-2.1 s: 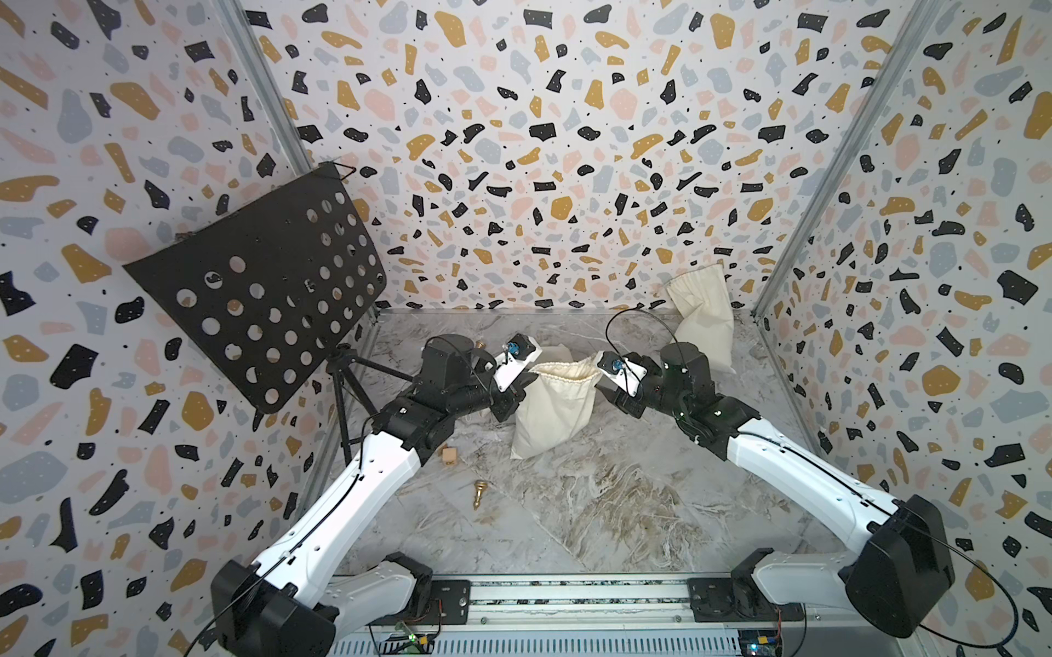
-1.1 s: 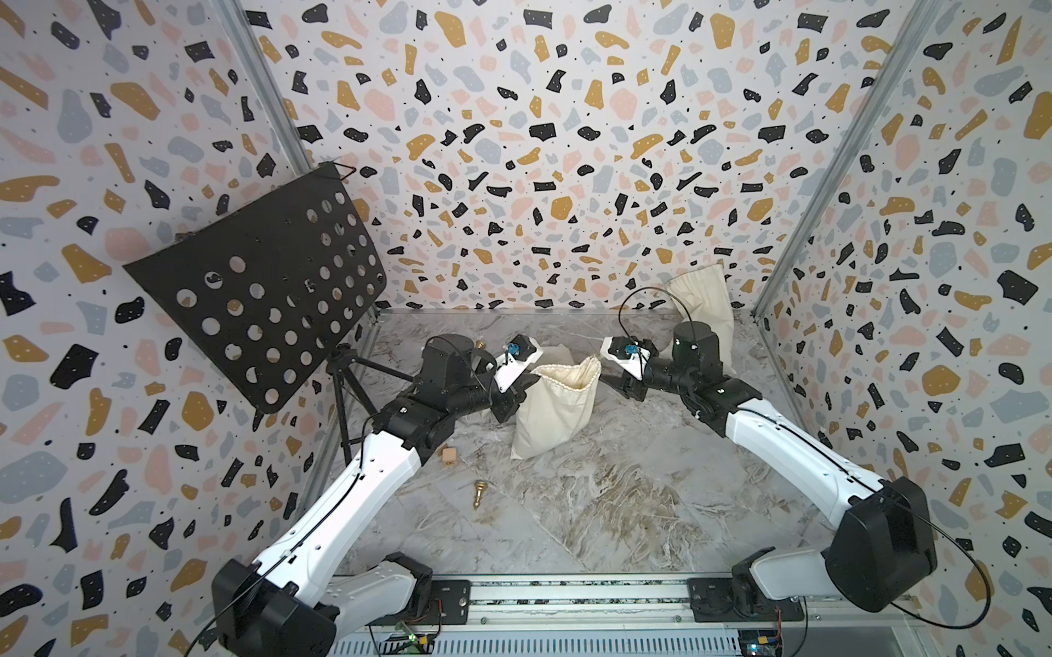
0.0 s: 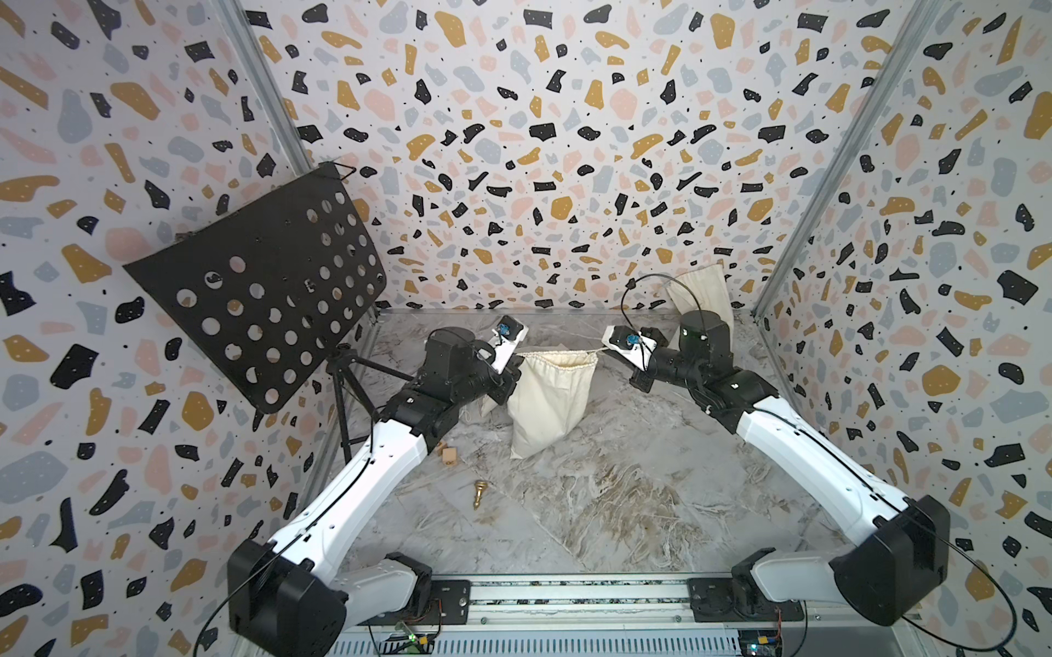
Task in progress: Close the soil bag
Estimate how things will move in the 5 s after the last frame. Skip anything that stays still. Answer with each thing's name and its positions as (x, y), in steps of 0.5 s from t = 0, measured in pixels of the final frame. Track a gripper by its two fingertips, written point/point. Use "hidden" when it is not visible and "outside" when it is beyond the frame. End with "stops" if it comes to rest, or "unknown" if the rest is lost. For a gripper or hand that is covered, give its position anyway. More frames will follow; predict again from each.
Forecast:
robot's left gripper: (520, 358)/(520, 358) (488, 330)/(513, 341) (508, 321)/(542, 346) (544, 339)/(561, 354) (563, 341)/(564, 342) (550, 343)/(557, 346) (517, 345)/(549, 363) (540, 328)/(568, 358) (571, 348)/(572, 349) stops
robot's right gripper: (606, 349)/(606, 348) (563, 333)/(563, 332) (551, 326)/(551, 326) (553, 331)/(553, 331) (566, 341)/(567, 340) (618, 336)/(618, 335) (582, 318)/(582, 318) (578, 312)/(579, 312) (587, 317)/(587, 317) (604, 333)/(605, 333) (620, 330)/(620, 330)

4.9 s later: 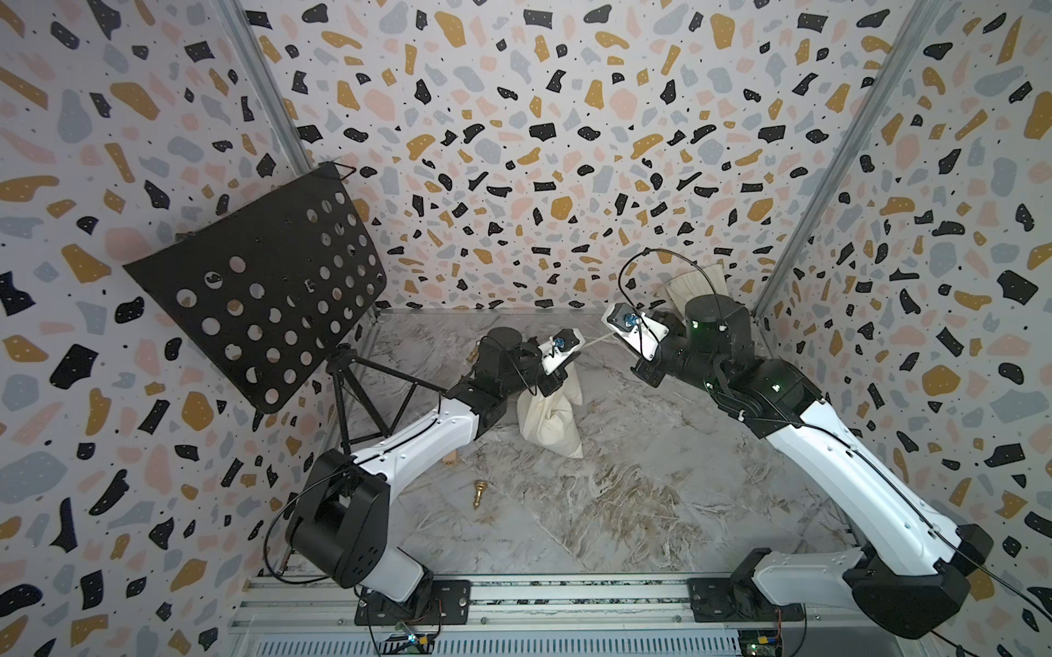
cream cloth drawstring bag: (551, 409) (552, 405) (556, 396) (551, 402) (549, 404) (552, 398) (554, 397) (553, 400) (550, 403) (550, 401) (567, 390)
robot's left gripper: (575, 353)/(577, 355) (568, 349)/(572, 354) (540, 350)/(549, 358) (512, 345)/(543, 370) (548, 307)/(574, 334) (567, 317)/(567, 317) (558, 302)/(558, 302) (562, 309)/(562, 309) (565, 312)/(565, 312) (559, 323)/(559, 323) (556, 317)/(556, 317)
robot's right gripper: (618, 331)/(619, 331) (626, 324)/(627, 324) (614, 300)/(614, 299) (591, 286)/(592, 286) (583, 296)/(583, 295) (584, 296)/(585, 294) (613, 340)/(630, 324) (560, 369)/(572, 351) (539, 341)/(543, 333) (547, 355)/(550, 349) (563, 370)/(564, 369)

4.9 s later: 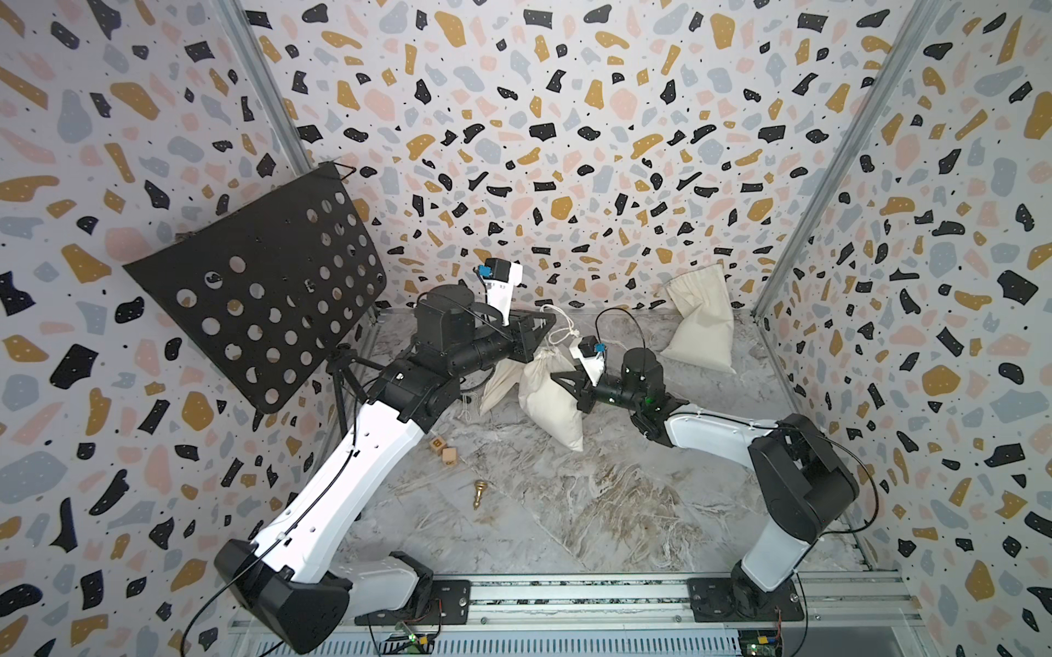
cream cloth drawstring bag: (551, 396) (631, 366) (623, 392) (624, 396) (620, 396) (617, 397) (614, 397) (600, 390) (595, 392) (599, 397) (602, 397)
robot's left gripper: (556, 317)/(556, 317) (569, 306)/(569, 306) (563, 336)/(563, 336) (560, 320)/(560, 320) (562, 320)/(562, 320) (560, 324)/(560, 324) (549, 334)/(549, 334) (543, 335)/(543, 335) (540, 325)/(540, 325) stops
robot's right gripper: (554, 376)/(555, 375) (636, 337)/(637, 336) (607, 404)/(623, 395) (570, 354)/(583, 336) (558, 358)/(564, 346) (557, 353)/(558, 350) (565, 365)/(567, 359) (576, 365)/(579, 358) (603, 390)/(611, 380) (561, 374)/(573, 351) (538, 353)/(543, 343)

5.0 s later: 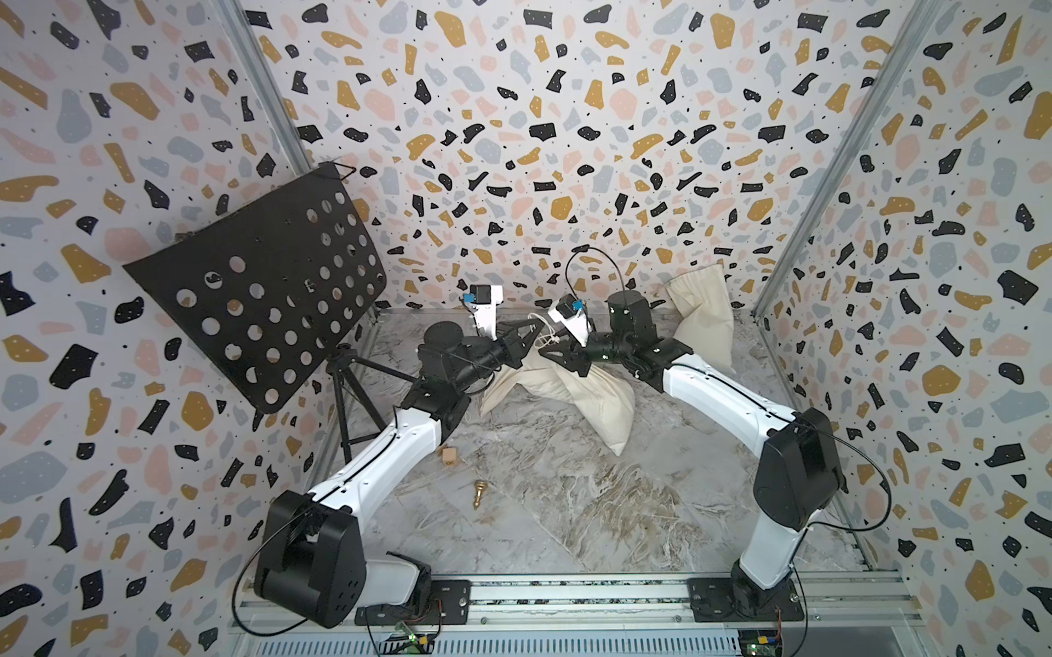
robot's right gripper: (538, 353)/(543, 343) (551, 359)/(553, 354) (588, 370)/(592, 364) (605, 389)/(614, 378) (563, 380)/(574, 357) (540, 354)/(546, 344) (557, 361)/(559, 358) (561, 366)/(564, 362) (599, 381)/(604, 378) (610, 389)/(623, 381) (560, 362)/(572, 343)

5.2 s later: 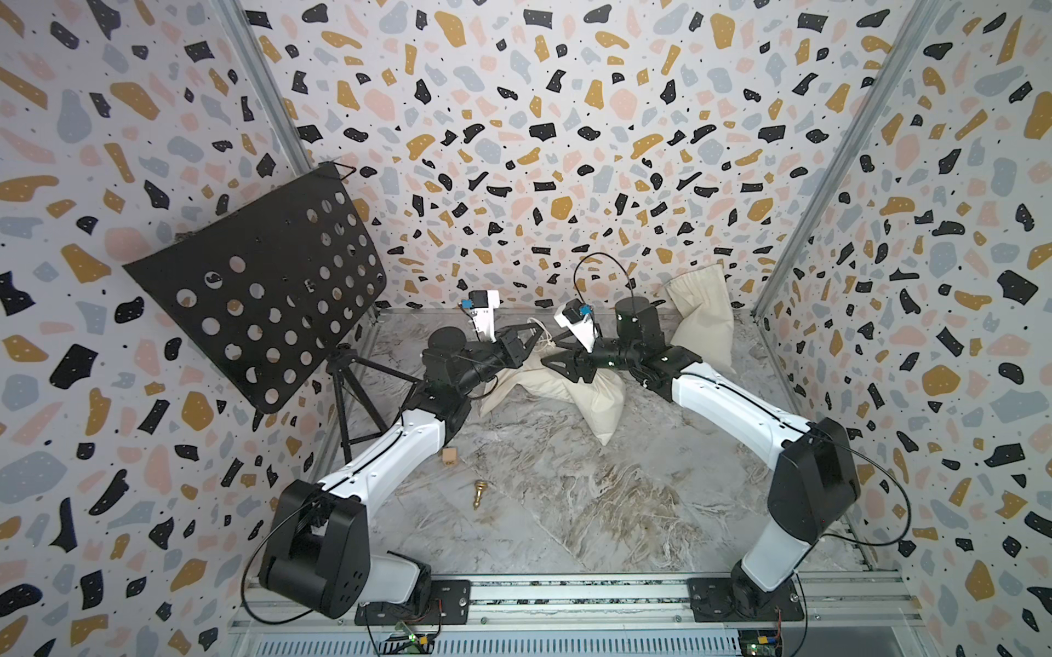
cream cloth drawstring bag: (598, 394) (597, 393) (595, 393) (595, 393) (595, 392) (591, 386) (554, 416) (543, 425) stops
robot's left gripper: (544, 327)/(544, 327) (543, 322)/(543, 322) (540, 326)/(540, 326) (541, 326)/(541, 326) (536, 321)/(536, 321) (530, 327)/(530, 327) (496, 329)/(496, 329) (492, 379)/(492, 379) (464, 377)/(503, 377) (465, 362)/(508, 364) (467, 370)/(509, 374)
robot's right gripper: (542, 361)/(551, 342) (535, 357)/(541, 345) (545, 356)/(546, 352) (561, 354)/(563, 350) (570, 355)/(574, 349) (602, 379)/(603, 378) (549, 412)/(555, 406) (596, 373)/(618, 356) (662, 356)/(694, 347) (678, 345)/(690, 341) (678, 412)/(684, 410)

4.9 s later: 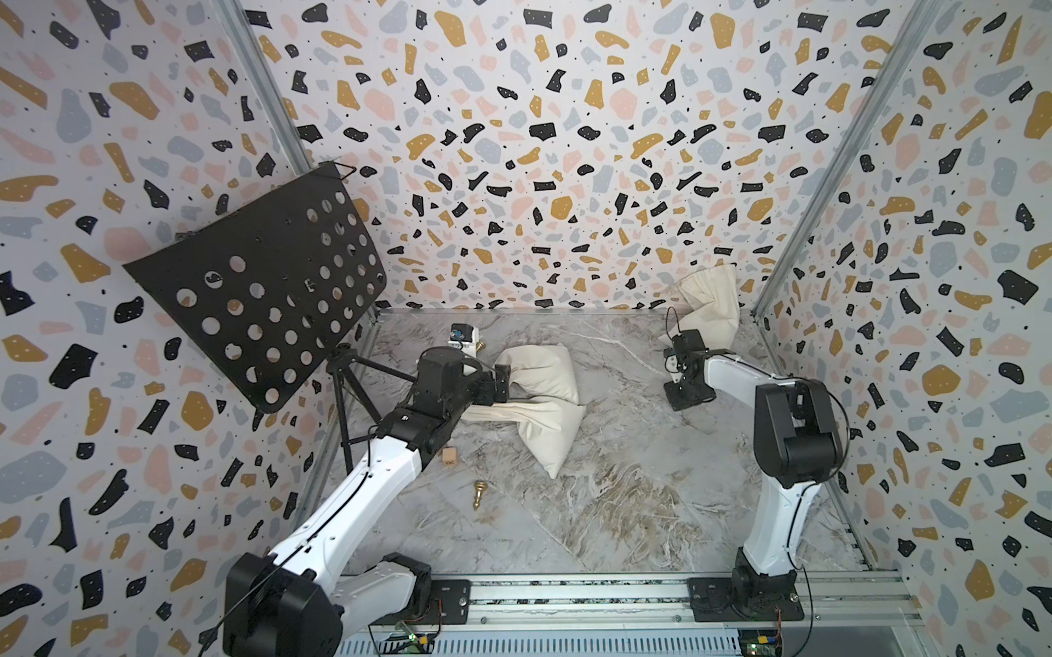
larger cream cloth bag: (708, 310) (702, 312) (704, 312) (678, 335) (620, 384) (626, 396) (632, 402) (639, 371) (647, 366) (632, 402) (631, 403)
robot's left gripper: (467, 366)/(510, 370) (469, 372)/(511, 376) (478, 377)/(518, 380) (483, 377)/(522, 380) (488, 377)/(526, 380) (485, 380)/(523, 384) (493, 387)/(528, 389) (498, 352)/(535, 361) (534, 351)/(566, 380) (544, 354)/(569, 385) (559, 354)/(572, 373)
robot's right gripper: (682, 402)/(682, 402) (686, 362)/(719, 359) (700, 339)/(733, 348) (696, 352)/(699, 353) (623, 414)/(627, 413) (640, 403)/(676, 400) (653, 372)/(671, 379) (642, 337)/(643, 337) (632, 350)/(633, 350) (623, 374)/(623, 373) (624, 375)/(624, 375)

